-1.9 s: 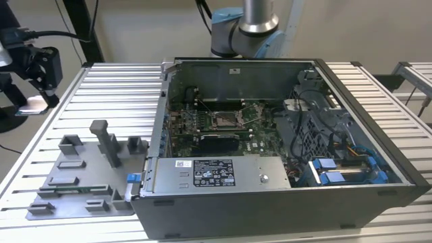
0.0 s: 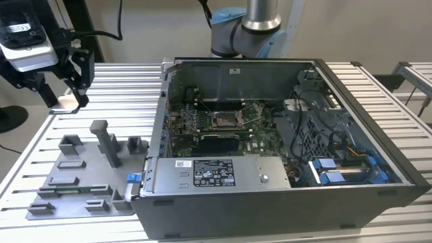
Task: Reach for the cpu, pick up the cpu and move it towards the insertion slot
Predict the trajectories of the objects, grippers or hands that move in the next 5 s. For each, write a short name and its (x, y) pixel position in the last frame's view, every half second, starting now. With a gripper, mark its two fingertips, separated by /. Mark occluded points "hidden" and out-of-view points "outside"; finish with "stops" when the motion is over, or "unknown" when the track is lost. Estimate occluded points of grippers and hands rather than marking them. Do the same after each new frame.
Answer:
square metallic CPU chip: (66, 104) (79, 104) (93, 103) (103, 103) (114, 102) (125, 102) (137, 102) (150, 101) (162, 101) (175, 100) (186, 100)
black two-finger gripper: (51, 105)/(82, 104) (65, 105)/(96, 104) (78, 105)/(109, 104) (89, 104)/(119, 104) (100, 104)/(130, 103) (111, 104)/(140, 103) (123, 104)/(152, 103) (136, 103)/(165, 103) (148, 103)/(177, 103) (160, 103)/(189, 103) (171, 102)/(201, 103)

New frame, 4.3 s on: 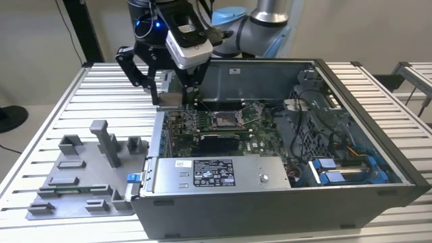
square metallic CPU chip: (170, 101) (181, 100) (193, 100) (204, 99) (212, 98) (219, 97) (222, 93) (225, 90) (227, 85) (228, 82) (229, 79)
black two-finger gripper: (155, 103)/(185, 103) (167, 102)/(196, 103) (178, 102)/(207, 102) (190, 102)/(219, 102) (198, 101)/(227, 101) (205, 99)/(233, 99) (209, 95)/(236, 95) (212, 92)/(239, 92) (214, 87)/(240, 87) (216, 84)/(241, 84) (217, 81)/(241, 81)

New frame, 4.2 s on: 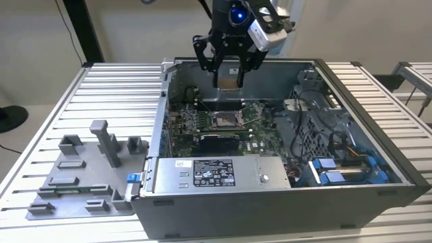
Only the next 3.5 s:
square metallic CPU chip: (227, 84) (228, 81) (229, 78) (230, 75) (230, 72) (229, 70) stops
black two-finger gripper: (215, 86)/(240, 86) (216, 83)/(241, 83) (217, 79)/(241, 79) (218, 76)/(242, 76) (218, 74)/(241, 74) (218, 72)/(240, 72) stops

